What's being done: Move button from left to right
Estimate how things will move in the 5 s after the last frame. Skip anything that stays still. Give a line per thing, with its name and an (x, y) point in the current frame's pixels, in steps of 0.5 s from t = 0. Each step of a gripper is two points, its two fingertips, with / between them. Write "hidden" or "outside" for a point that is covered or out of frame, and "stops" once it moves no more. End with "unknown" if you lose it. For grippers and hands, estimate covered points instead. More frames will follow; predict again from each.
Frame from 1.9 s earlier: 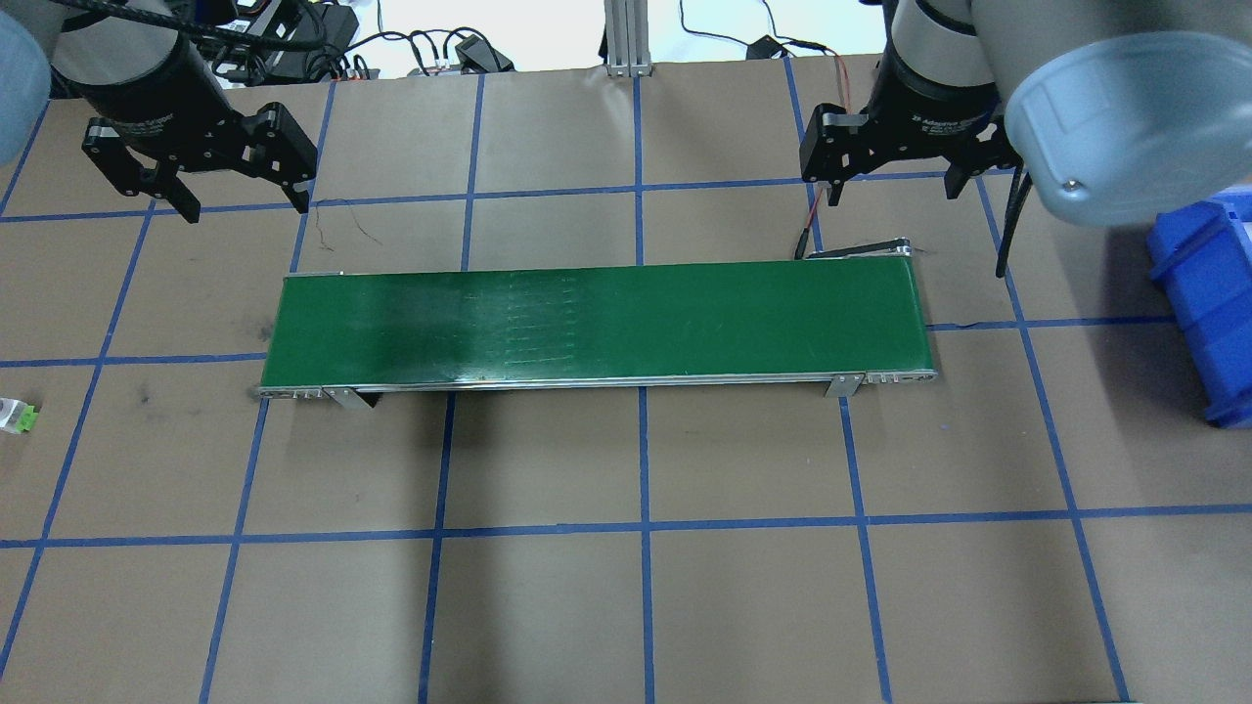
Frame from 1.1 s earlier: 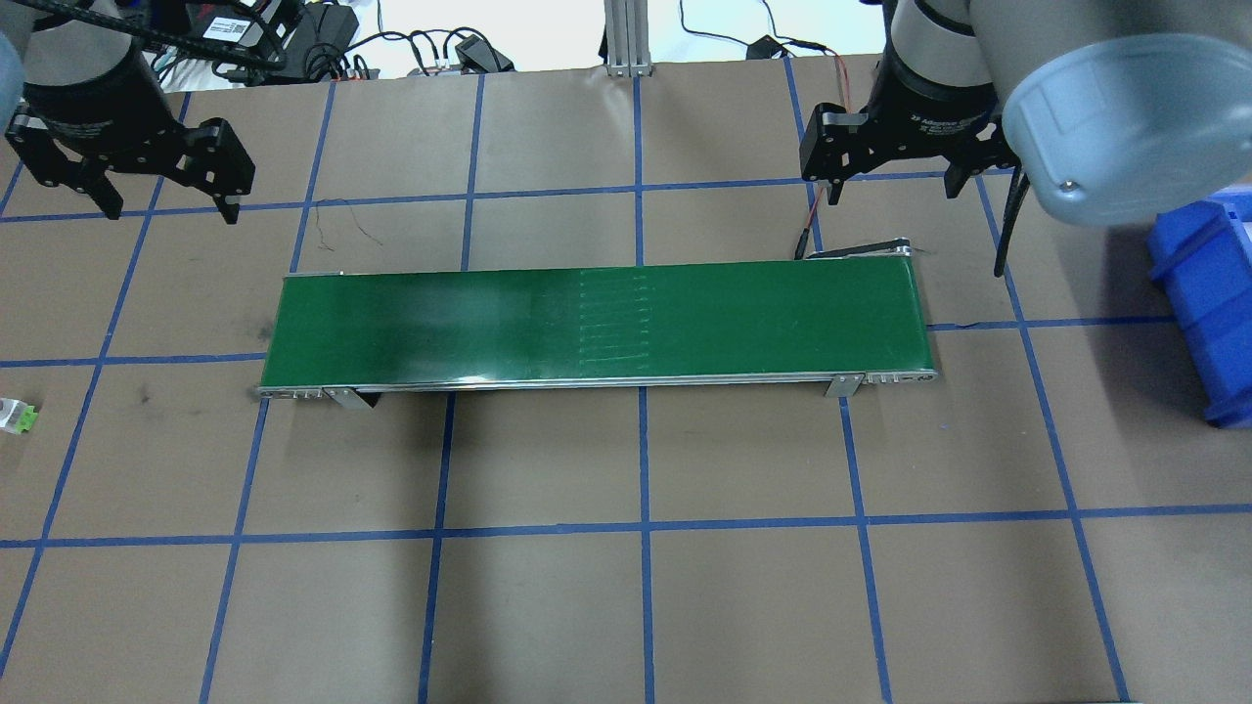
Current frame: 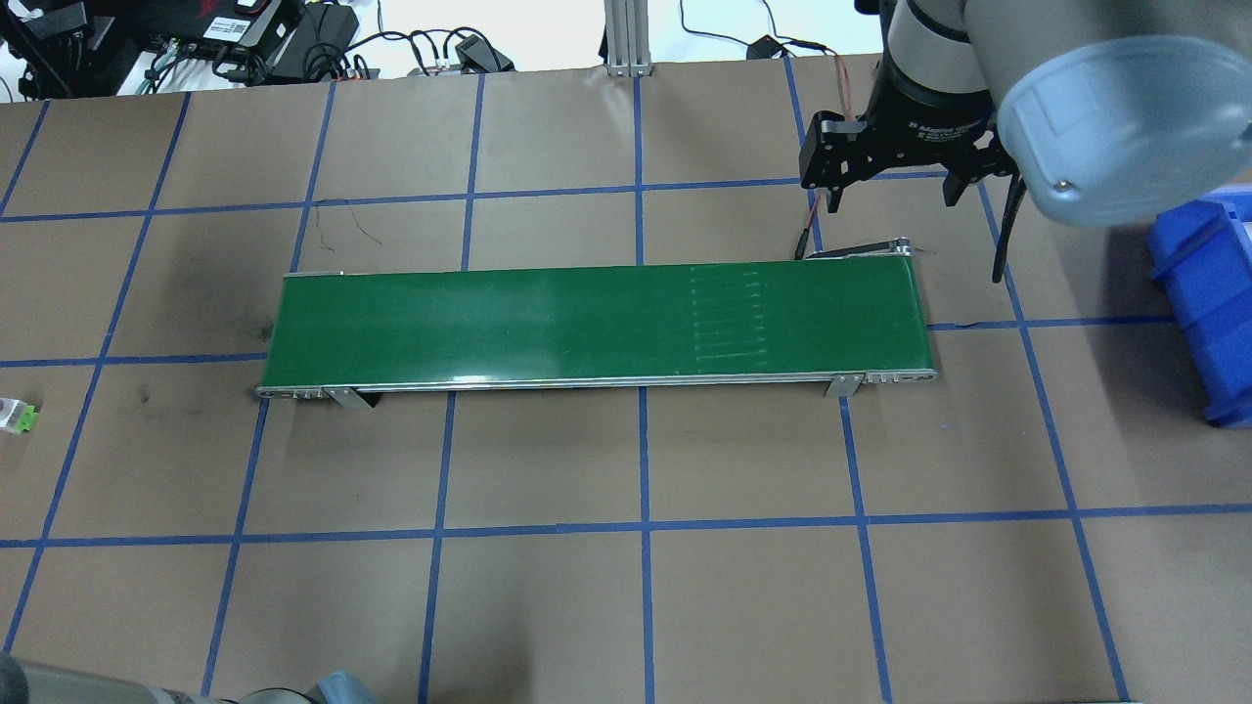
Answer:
green and white push button: (14, 415) (14, 415) (14, 415) (14, 415) (14, 415) (14, 416) (6, 412) hidden (41, 246) (182, 212) (276, 251)
robot's left gripper: outside outside outside outside/(8, 403) outside/(24, 410) outside/(13, 418) outside outside (20, 269)/(20, 269) (196, 208)/(196, 208) (296, 251)/(296, 251)

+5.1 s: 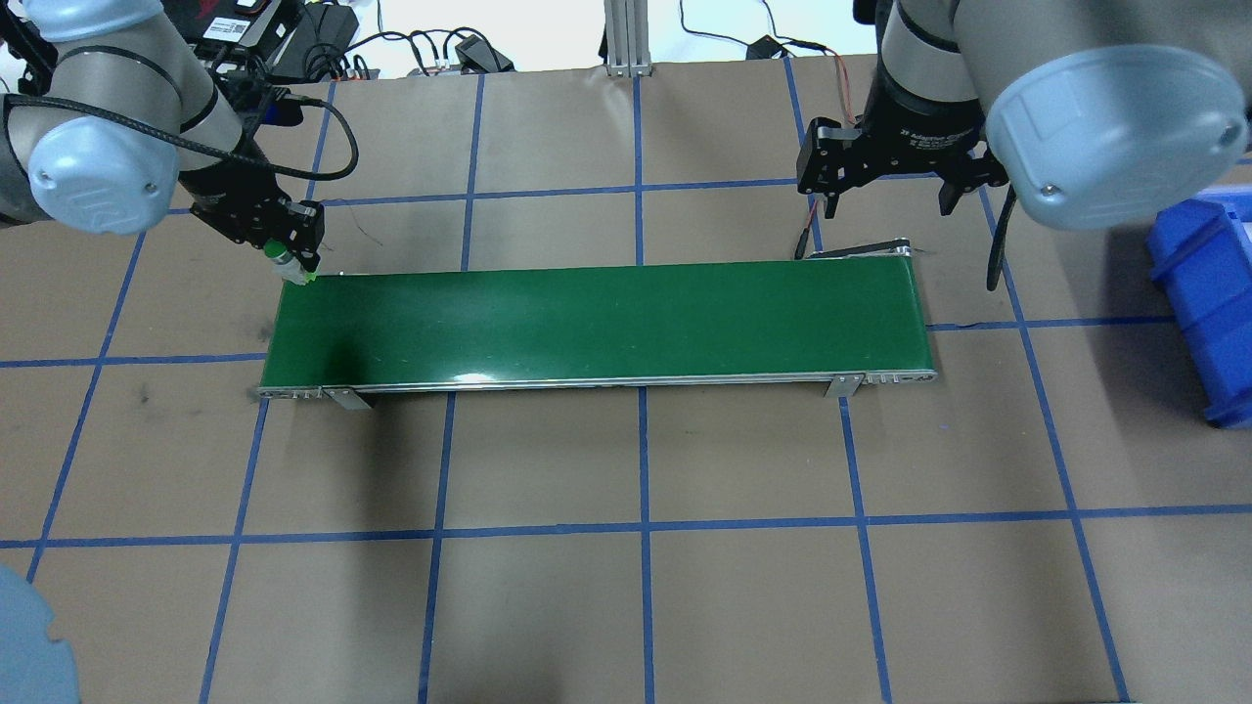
green and white push button: (290, 262) (282, 287) (286, 307) (304, 309) (341, 305) (391, 302) (443, 301) (492, 299) (543, 298) (595, 296) (648, 294)
robot's left gripper: (302, 262)/(302, 262) (292, 287)/(292, 287) (294, 309)/(297, 309) (258, 305)/(326, 304) (241, 311)/(319, 301) (193, 263)/(282, 251) (150, 223)/(248, 212) (106, 223)/(212, 218) stops
robot's right gripper: (831, 211)/(940, 208) (833, 215)/(941, 213) (835, 216)/(943, 215) (835, 218)/(942, 217) (834, 219)/(942, 218) (821, 216)/(925, 212) (762, 209)/(852, 208) (712, 225)/(791, 229) (671, 236)/(745, 245) (641, 249)/(713, 260) (640, 271)/(709, 282)

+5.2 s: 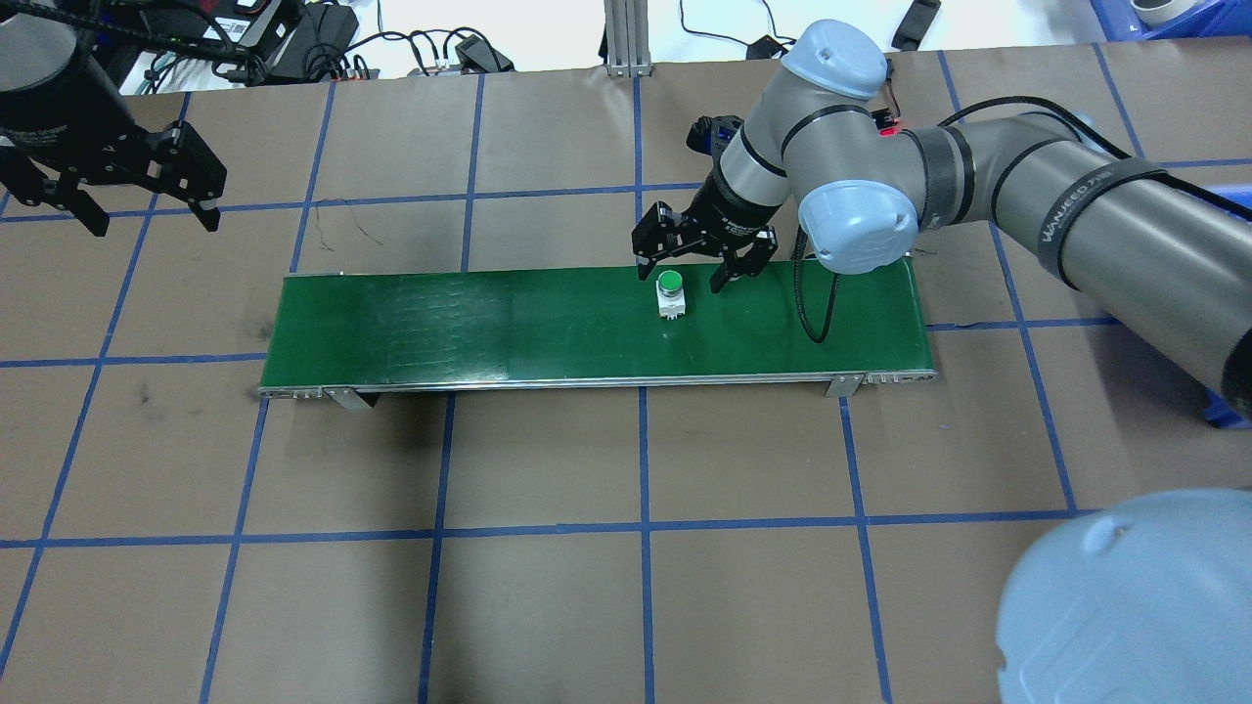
green and white push button: (671, 293) (717, 293) (754, 267) (876, 216) (1074, 166) hidden hidden hidden hidden hidden hidden
robot's right gripper: (641, 276)/(709, 289) (708, 311)/(708, 311) (740, 299)/(740, 299) (823, 225)/(823, 225) (1058, 187)/(1058, 187) outside outside outside outside outside outside

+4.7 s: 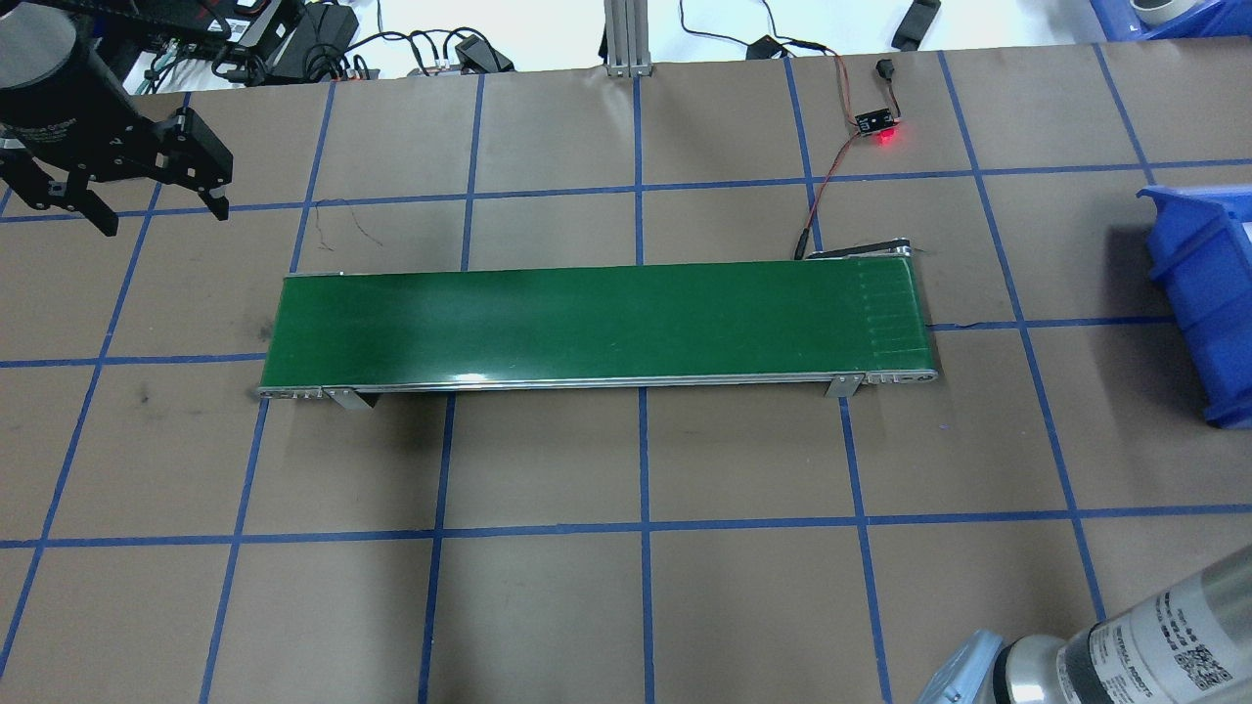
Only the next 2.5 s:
robot's right gripper: outside outside outside (1177, 177)/outside (893, 158)/(998, 151) (790, 180)/(894, 176)

